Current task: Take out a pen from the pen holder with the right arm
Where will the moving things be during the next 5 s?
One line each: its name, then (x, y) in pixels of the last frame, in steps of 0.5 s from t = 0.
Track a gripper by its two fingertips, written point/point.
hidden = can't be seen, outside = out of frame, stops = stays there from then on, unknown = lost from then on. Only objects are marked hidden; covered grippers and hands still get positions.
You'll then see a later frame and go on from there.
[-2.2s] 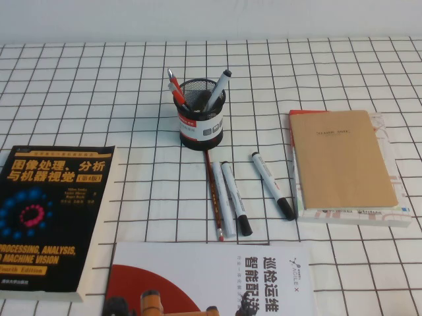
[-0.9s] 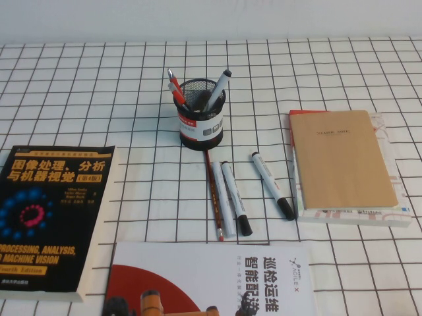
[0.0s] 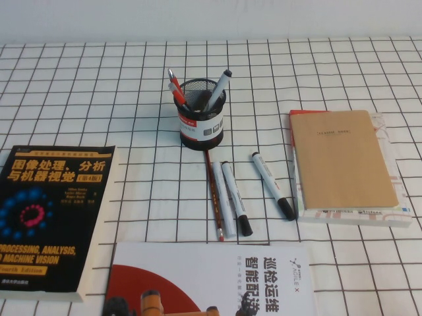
right gripper: outside outside outside outside (242, 71)/(266, 73) (219, 76)/(242, 79) (215, 77)/(236, 80) (215, 72)/(234, 75) (212, 69)/(228, 71) (214, 67)/(228, 69) (216, 66)/(228, 68)

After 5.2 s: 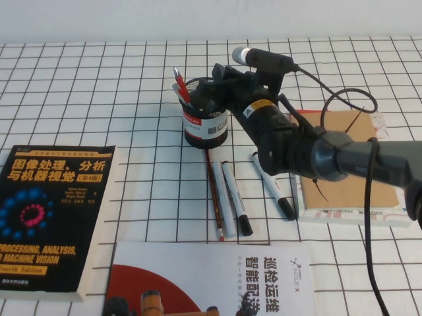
white marker with black cap: (213, 100) (204, 54) (249, 132) (248, 159) (248, 185) (249, 199) (250, 197) stops
right gripper: (217, 65)/(228, 67) (206, 8)/(220, 9) (236, 92)/(251, 94) (234, 123)/(248, 123) (231, 155)/(246, 152) (227, 174)/(245, 170) (225, 167)/(245, 164) (225, 145)/(245, 140) (293, 166)/(320, 167) (395, 258)/(405, 264) outside

